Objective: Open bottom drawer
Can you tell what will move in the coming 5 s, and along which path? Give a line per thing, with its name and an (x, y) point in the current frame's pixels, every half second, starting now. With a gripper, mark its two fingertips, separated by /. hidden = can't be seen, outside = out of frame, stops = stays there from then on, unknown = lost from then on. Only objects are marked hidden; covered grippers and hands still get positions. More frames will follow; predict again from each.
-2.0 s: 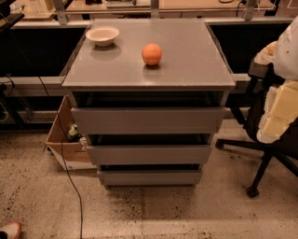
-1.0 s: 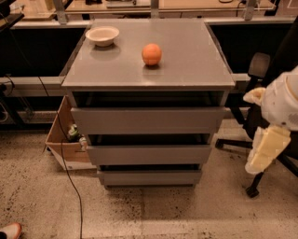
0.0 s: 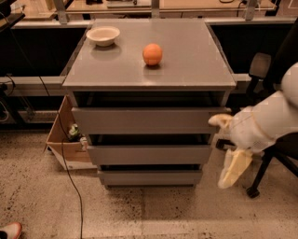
robot gripper: (209, 121)/(222, 186) (190, 150)/(200, 206) (183, 153)/(193, 206) (174, 153)/(184, 205) (165, 155)/(177, 206) (157, 157)/(170, 208) (154, 161)/(169, 211) (155, 162)/(168, 211) (156, 164)/(168, 209) (162, 168)/(169, 209) (164, 166)/(169, 206)

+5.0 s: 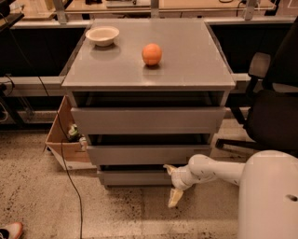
grey bottom drawer: (149, 176) (149, 176) (149, 176) (149, 176) (149, 176) (149, 178) (149, 179) (149, 180) (149, 180) (149, 180) (150, 184)
robot gripper: (164, 166)/(169, 206) (168, 165)/(170, 202) (169, 164)/(170, 200) (170, 166)/(170, 198) (170, 169)/(170, 198) (169, 173)/(171, 200) (169, 176)/(171, 203) (171, 171)/(174, 208) (170, 174)/(173, 208) (169, 178)/(171, 207) (170, 183)/(173, 209)

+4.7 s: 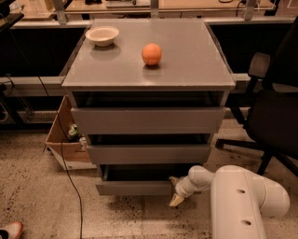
grey bottom drawer: (149, 180) (150, 186) (150, 190) (150, 193) stops
robot gripper: (169, 178)/(170, 205) (171, 186)/(174, 211) (172, 184)/(176, 215) (173, 178)/(178, 217) (173, 173)/(178, 214) (171, 170)/(175, 205) (169, 175)/(172, 195) (170, 183)/(170, 188) (169, 192)/(170, 193) (168, 199)/(168, 201) (166, 206)/(167, 208)

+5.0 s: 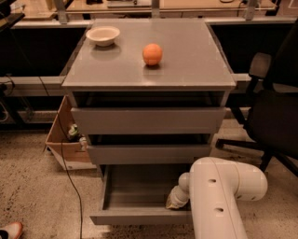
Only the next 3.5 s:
grey bottom drawer: (150, 195) (150, 196) (150, 199) (150, 200) (151, 202) (151, 205) stops
robot gripper: (166, 206)/(167, 208) (165, 208)/(166, 210) (166, 214)/(167, 216) (167, 215)/(168, 217) (167, 209)/(170, 221) (168, 201)/(172, 227) (168, 202)/(173, 227) (168, 207)/(173, 226)

